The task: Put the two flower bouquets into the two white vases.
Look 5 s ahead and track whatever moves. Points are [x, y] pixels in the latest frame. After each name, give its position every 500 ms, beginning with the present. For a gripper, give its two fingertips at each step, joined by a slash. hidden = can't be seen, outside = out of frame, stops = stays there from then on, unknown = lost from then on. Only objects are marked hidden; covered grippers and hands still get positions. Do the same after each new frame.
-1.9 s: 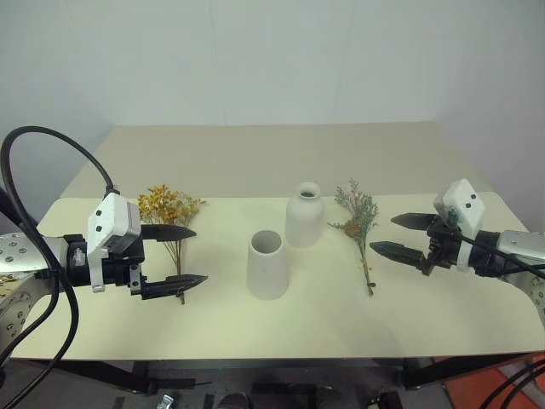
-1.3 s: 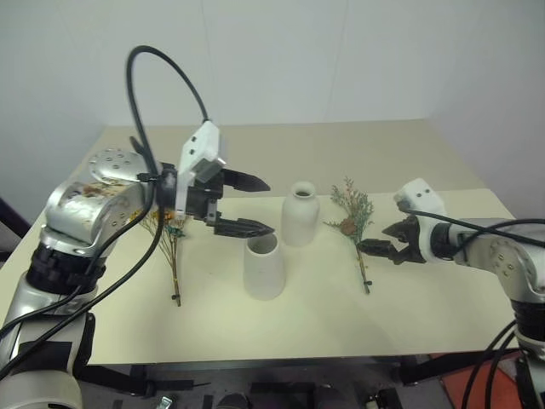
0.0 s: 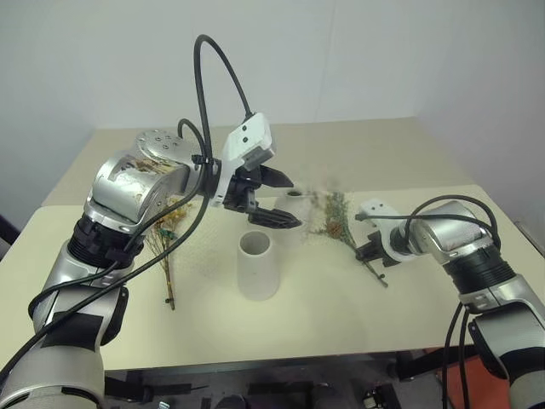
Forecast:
green bouquet with pine cone: [343, 230] [376, 130] [338, 56] [307, 67] [292, 79] [294, 84] [295, 99] [292, 133] [293, 157] stops
left gripper: [294, 185]/[302, 223] [267, 181]/[279, 217] [268, 164]/[297, 192] [260, 169]/[285, 193] [259, 173]/[284, 198] [261, 174]/[285, 199] [261, 175]/[286, 199] [261, 175]/[286, 199] [256, 176]/[280, 200] [228, 184]/[255, 206] [204, 209]/[212, 210]
right gripper: [358, 251]/[355, 256] [374, 180]/[372, 184] [326, 112]/[322, 114] [298, 128]/[293, 130] [286, 148]/[281, 150] [288, 151]/[283, 154] [292, 157]/[284, 161] [300, 161]/[279, 170] [312, 165]/[281, 181] [322, 178]/[301, 208] [291, 160]/[278, 200]

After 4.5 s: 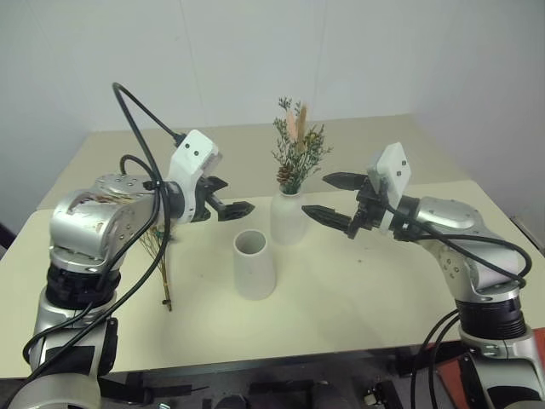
green bouquet with pine cone: [295, 158] [295, 158] [303, 159] stops
yellow flower bouquet: [158, 237] [158, 237] [163, 233] [165, 231] [162, 232] [137, 239] [176, 178] [215, 116] [248, 73] [255, 104] [261, 124]
left gripper: [228, 184]/[255, 206] [204, 209]/[212, 210] [188, 223]/[201, 223] [177, 242]/[196, 241] [171, 257]/[185, 256] [156, 265]/[162, 262] [192, 224]/[198, 224] [229, 183]/[235, 185] [259, 158]/[265, 161] [261, 190]/[267, 193] [261, 206]/[270, 210]
right gripper: [322, 178]/[301, 208] [291, 160]/[278, 200] [280, 163]/[269, 202] [275, 163]/[265, 202] [273, 163]/[262, 201] [273, 163]/[263, 201] [282, 172]/[275, 212] [292, 182]/[287, 222] [299, 190]/[297, 232] [297, 192]/[299, 234] [293, 193]/[299, 234]

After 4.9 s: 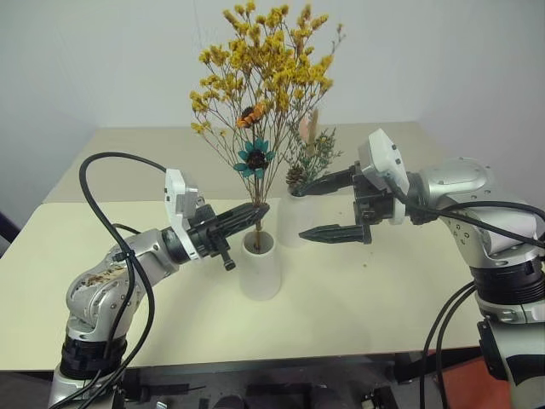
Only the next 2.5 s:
yellow flower bouquet: [260, 119] [264, 145] [257, 194] stops
left gripper: [263, 204]/[269, 207] [255, 213]/[272, 222] [238, 221]/[261, 249] [214, 219]/[230, 252] [208, 214]/[220, 250] [212, 218]/[219, 257]
right gripper: [292, 193]/[299, 234] [295, 192]/[297, 234] [290, 193]/[295, 235] [313, 199]/[310, 238] [349, 207]/[341, 245] [381, 216]/[370, 251]

